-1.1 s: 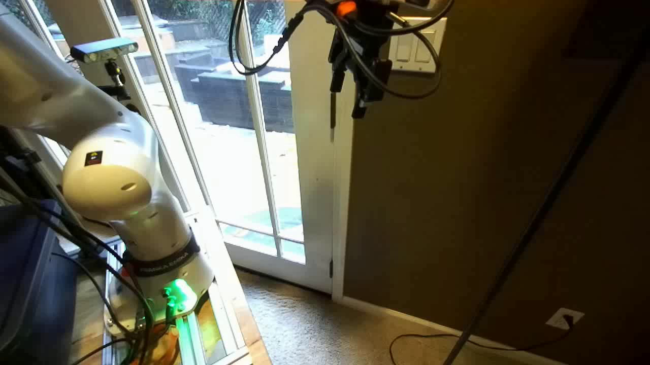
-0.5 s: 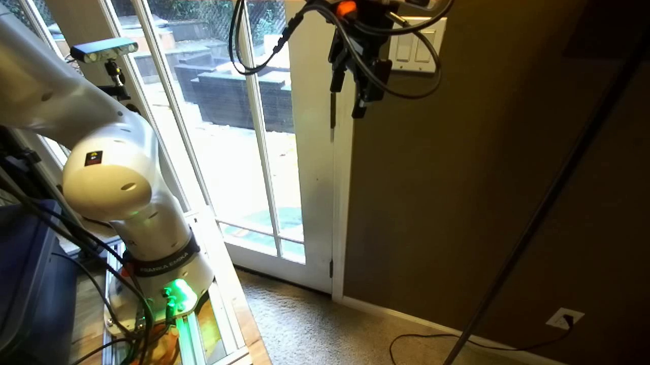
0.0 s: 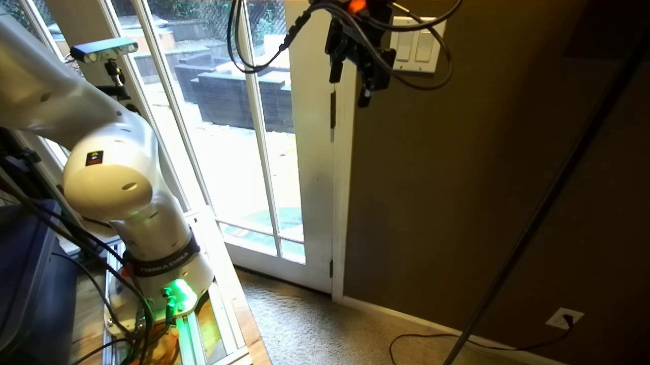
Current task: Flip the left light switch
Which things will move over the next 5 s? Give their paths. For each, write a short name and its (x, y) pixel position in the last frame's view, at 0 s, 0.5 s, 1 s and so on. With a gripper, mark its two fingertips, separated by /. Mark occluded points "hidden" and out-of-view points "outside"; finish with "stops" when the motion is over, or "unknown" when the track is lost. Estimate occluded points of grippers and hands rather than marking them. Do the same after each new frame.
gripper: (363, 107)/(337, 85) (383, 63)/(351, 55) (401, 44)/(383, 43) (395, 53)/(390, 53) (390, 53)/(390, 53) (393, 47)/(392, 47) (399, 45)/(399, 45) (410, 46)/(409, 46) stops

